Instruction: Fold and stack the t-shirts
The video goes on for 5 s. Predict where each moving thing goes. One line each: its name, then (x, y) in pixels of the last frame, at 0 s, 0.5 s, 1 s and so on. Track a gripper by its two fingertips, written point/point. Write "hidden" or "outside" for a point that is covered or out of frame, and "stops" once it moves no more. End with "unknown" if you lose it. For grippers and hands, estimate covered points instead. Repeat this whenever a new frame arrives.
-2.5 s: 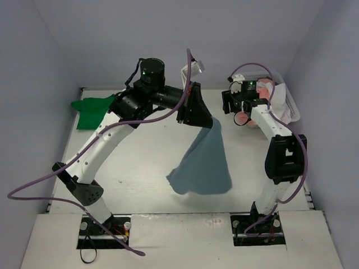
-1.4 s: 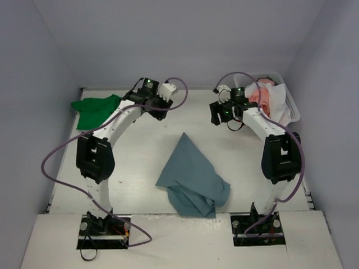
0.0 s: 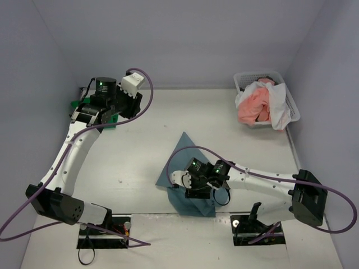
blue-gray t-shirt: (192, 180) (192, 179) (192, 178) (194, 172) (198, 163) (202, 156) (204, 152) (204, 152) (204, 152) (204, 152) (197, 143)
robot's left gripper: (134, 106)/(140, 110) (135, 107)/(140, 110) (137, 108)/(142, 112) (139, 117)/(144, 120) (164, 146)/(167, 150) (181, 166)/(182, 168) (185, 169)/(186, 171) (185, 152)/(187, 155) (182, 157)/(184, 161) (180, 160)/(183, 165) (181, 167)/(182, 168)
robot's right gripper: (200, 194)/(199, 181) (199, 194)/(198, 188) (194, 159)/(194, 159) (204, 125)/(204, 125) (208, 124)/(208, 124) (218, 116)/(218, 116) (219, 113)/(219, 113) stops

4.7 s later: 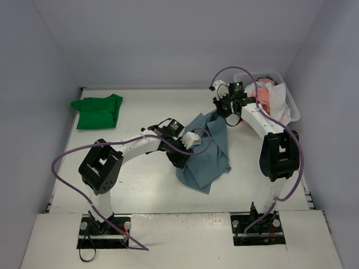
blue-gray t-shirt: (204, 152) (193, 138) (181, 125) (171, 125) (162, 128) (159, 132) (159, 133) stops
robot's left gripper: (179, 162)/(182, 167) (182, 168)/(182, 168) (154, 113)/(154, 113) (140, 99)/(140, 99) (130, 91)/(130, 91) (137, 96)/(137, 96) (138, 99)/(138, 99) (138, 105)/(138, 105) (137, 106)/(137, 106) (137, 107)/(137, 107) (136, 110)/(136, 110)
robot's right gripper: (219, 113)/(219, 113) (221, 113)/(221, 113) (224, 110)/(224, 110) (222, 104)/(222, 104) (217, 108)/(222, 104) (199, 133)/(204, 127) (191, 137)/(194, 132) (188, 134)/(191, 129) (187, 128)/(190, 124) (185, 130)/(187, 125) (186, 129)/(186, 129)

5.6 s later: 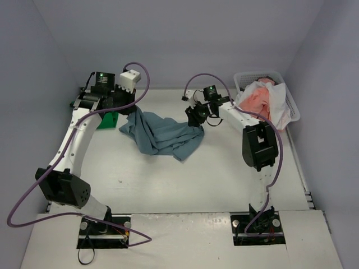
blue-gray t-shirt: (161, 135) (161, 135) (161, 135) (161, 135) (161, 135) (164, 132) (172, 124) (177, 121) (169, 125) (167, 131) (174, 139)
robot's left gripper: (136, 110)/(136, 110) (135, 111)/(135, 111) (135, 112)/(135, 112) (136, 113)/(136, 113) (136, 113)/(136, 113) (132, 112)/(132, 112) (130, 112)/(130, 112) (119, 107)/(119, 107) (105, 92)/(105, 92) (86, 92)/(86, 92) (68, 97)/(68, 97)
robot's right gripper: (188, 126)/(191, 122) (186, 129)/(189, 124) (184, 131)/(186, 126) (185, 133)/(188, 128) (188, 128)/(188, 128) (194, 117)/(194, 117) (214, 97)/(214, 97) (244, 86)/(244, 86) (250, 90)/(250, 90) (270, 78)/(270, 78) (284, 95)/(284, 95)

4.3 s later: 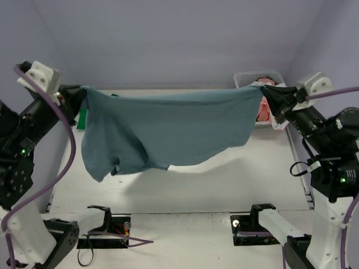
blue-gray t-shirt: (164, 128) (171, 136) (178, 144) (184, 150) (184, 147) (184, 150) (184, 151) (184, 151) (184, 151) (184, 151) (177, 145)
robot's left gripper: (89, 86)/(89, 86) (69, 96)/(69, 96) (102, 91)/(102, 91) (138, 88)/(138, 88) (150, 92)/(150, 92) (147, 90)/(157, 97) (137, 98)/(148, 106) (138, 126)/(143, 129) (136, 130)/(137, 131) (135, 132)/(136, 132) (124, 120)/(125, 121)
robot's right gripper: (263, 83)/(263, 83) (280, 89)/(280, 89) (269, 94)/(269, 94) (243, 94)/(243, 94) (231, 102)/(231, 102) (218, 108)/(225, 103) (207, 117)/(211, 114) (207, 123)/(207, 123) (207, 126)/(207, 126) stops

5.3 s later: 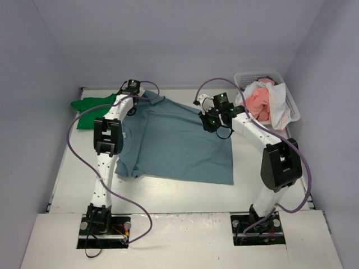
blue-gray t-shirt: (172, 141) (172, 141) (172, 141) (178, 140) (185, 139) stops
robot's left gripper: (121, 111)/(122, 112) (119, 114)/(124, 117) (117, 113)/(124, 117) (118, 144)/(124, 148) (122, 146)/(128, 150) (134, 171)/(138, 178) (137, 166)/(141, 174) (145, 175)/(148, 181) (140, 180)/(143, 186) (138, 178)/(141, 185) (140, 170)/(144, 177)
robot's right gripper: (204, 130)/(204, 130) (201, 152)/(202, 151) (215, 162)/(215, 162) (220, 165)/(220, 165) (237, 158)/(237, 158) (236, 158)/(236, 158) (232, 161)/(232, 161) stops

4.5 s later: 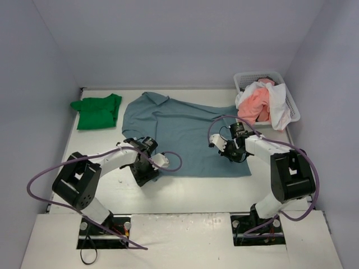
blue-gray t-shirt: (183, 140) (183, 140) (183, 140) (183, 140) (183, 140) (185, 142) (187, 148) (184, 149) (184, 149) (184, 149) (180, 147)
robot's left gripper: (138, 178)/(141, 185) (140, 170)/(144, 177) (141, 176)/(143, 179) (140, 176)/(144, 182) (143, 180)/(143, 180) (160, 169)/(160, 169) (148, 185)/(149, 187) (124, 147)/(128, 151) (135, 156)/(139, 159) (145, 150)/(149, 152) (137, 143)/(142, 145)
robot's right gripper: (231, 162)/(231, 162) (231, 162)/(231, 162) (230, 162)/(230, 162) (229, 162)/(229, 162) (229, 162)/(229, 162) (228, 162)/(228, 162) (227, 162)/(227, 162) (226, 162)/(226, 162) stops

